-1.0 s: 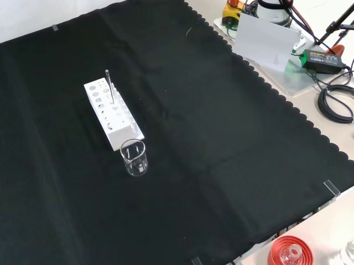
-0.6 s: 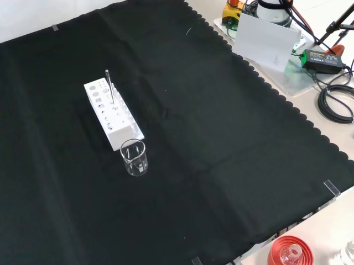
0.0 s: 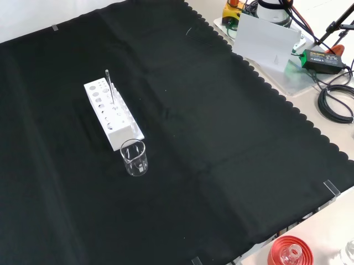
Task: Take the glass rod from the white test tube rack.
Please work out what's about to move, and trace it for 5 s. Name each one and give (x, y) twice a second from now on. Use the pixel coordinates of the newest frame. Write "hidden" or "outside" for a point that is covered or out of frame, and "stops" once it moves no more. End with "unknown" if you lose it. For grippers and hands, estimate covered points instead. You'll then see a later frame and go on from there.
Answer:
robot's hand: outside outside outside outside outside outside (99, 20) (101, 29) (101, 44) (103, 55) (102, 60)

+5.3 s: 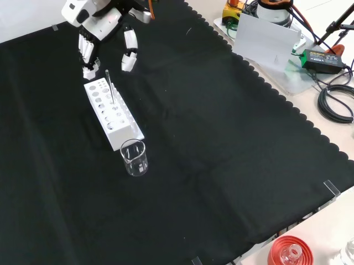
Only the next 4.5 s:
clear glass rod: (113, 98) (113, 98) (113, 98) (112, 98) (111, 98) (110, 85) (109, 77) (113, 74) (117, 72) (118, 72)
robot's hand: (110, 69) (114, 78) (112, 84) (109, 79) (109, 75) (109, 65) (113, 53) (120, 48) (121, 43) (125, 41)

